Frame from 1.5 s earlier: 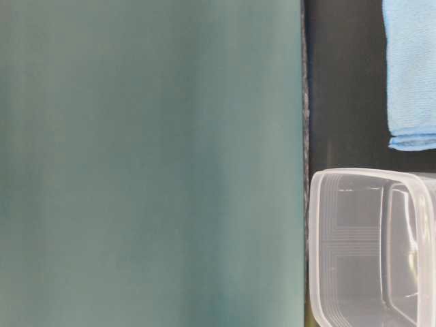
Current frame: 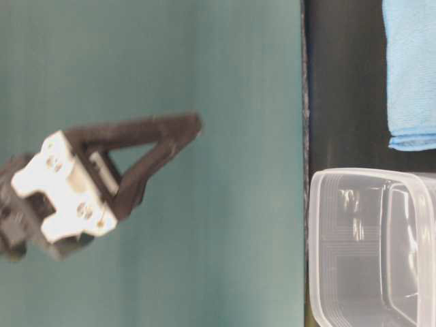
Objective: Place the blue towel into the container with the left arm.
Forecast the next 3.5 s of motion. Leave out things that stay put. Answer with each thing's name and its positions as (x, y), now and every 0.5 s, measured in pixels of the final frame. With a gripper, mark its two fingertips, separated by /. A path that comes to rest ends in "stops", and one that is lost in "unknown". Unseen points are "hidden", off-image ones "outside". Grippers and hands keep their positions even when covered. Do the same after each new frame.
blue towel: (412, 72) (413, 73) (413, 73) (393, 72) (294, 64) (170, 153) (193, 238) (214, 247)
robot gripper: (202, 125)/(199, 121) (285, 99)/(284, 88) (369, 72)/(368, 56) (409, 50)/(408, 31) (273, 42)/(271, 35) (146, 160)/(144, 155) (172, 252)/(171, 247) (192, 265)/(191, 259)

